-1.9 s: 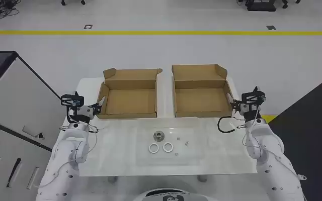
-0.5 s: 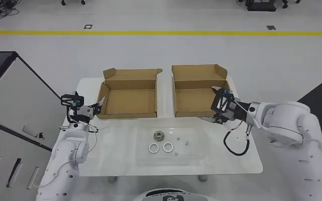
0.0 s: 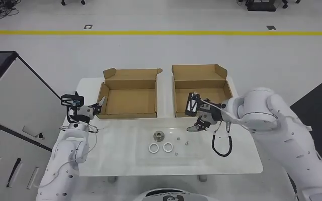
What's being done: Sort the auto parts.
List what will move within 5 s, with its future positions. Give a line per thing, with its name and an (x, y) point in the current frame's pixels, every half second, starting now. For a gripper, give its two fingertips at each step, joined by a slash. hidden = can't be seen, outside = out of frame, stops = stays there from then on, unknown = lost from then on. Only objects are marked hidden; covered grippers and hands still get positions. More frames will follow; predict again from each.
silver bolt: (187, 143) (187, 143) (187, 143) (187, 143) (187, 143) hidden hidden hidden (186, 143) (186, 142) (185, 135)
robot's right gripper: (188, 132)/(195, 100) (191, 145)/(191, 114) (193, 149)/(190, 118) (192, 151)/(188, 119) (191, 153)/(187, 122) (189, 154)/(185, 125) (188, 149)/(186, 133) (187, 148)/(187, 134) (188, 147)/(187, 136) (187, 141)/(187, 141) (186, 132)/(186, 132)

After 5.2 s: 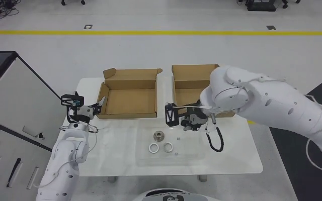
silver bolt: (185, 130) (180, 127) (175, 126) (174, 124) (175, 119) (217, 108) (257, 97) (295, 85) (260, 87) (243, 96) (279, 78)
robot's right gripper: (186, 126)/(186, 126) (180, 123)/(180, 123) (175, 122)/(175, 122) (174, 120)/(174, 119) (174, 114)/(173, 113) (219, 104)/(218, 103) (231, 97)/(230, 97) (276, 84)/(275, 84) (247, 86)/(246, 86) (233, 93)/(232, 93) (265, 78)/(264, 77)

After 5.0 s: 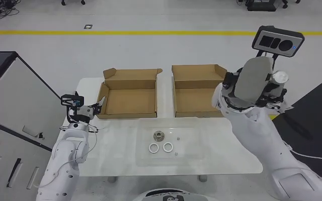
silver bolt: (279, 78) (222, 91) (246, 87) (247, 88) (225, 70) (214, 61) (210, 60) (207, 62) hidden hidden hidden
robot's right gripper: (265, 78)/(264, 77) (215, 89)/(214, 89) (235, 87)/(234, 86) (236, 87)/(235, 87) (223, 71)/(223, 70) (218, 64)/(218, 64) (211, 55)/(212, 55) (214, 68)/(214, 68) (212, 85)/(212, 84) (215, 96)/(215, 96) (215, 101)/(216, 101)

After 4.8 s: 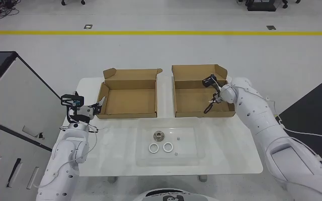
robot's right gripper: (216, 100)/(216, 100) (213, 103)/(219, 100) (205, 100)/(226, 89) (201, 96)/(220, 77) (183, 124)/(195, 97) (178, 140)/(185, 111) (179, 148)/(184, 119) (179, 149)/(183, 122) (178, 152)/(182, 124) (176, 153)/(181, 125) (176, 148)/(180, 129)

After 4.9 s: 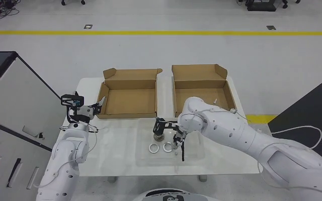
small silver nut: hidden hidden hidden hidden hidden hidden hidden (179, 122) (180, 117) (180, 111) (185, 99)
robot's right gripper: (175, 149)/(180, 128) (177, 145)/(180, 132) (177, 143)/(180, 133) (179, 139)/(180, 137) (177, 136)/(177, 136) (181, 131)/(181, 131) (182, 128)/(182, 127) (183, 121)/(183, 120) (184, 120)/(184, 120) (182, 113)/(182, 113) (183, 97)/(182, 97)

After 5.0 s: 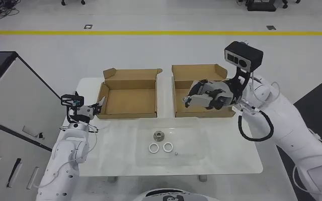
small silver nut: (185, 99) (219, 90) (242, 88) (224, 85) (210, 82) (211, 84) (212, 85) (229, 84) (247, 83) (234, 75) (216, 68)
robot's right gripper: (183, 97)/(182, 97) (212, 89)/(211, 88) (231, 87)/(230, 87) (223, 84)/(222, 83) (213, 83)/(212, 83) (254, 80)/(253, 80) (202, 85)/(201, 84) (233, 84)/(233, 84) (237, 84)/(236, 84) (233, 79)/(232, 79) (213, 67)/(213, 67)

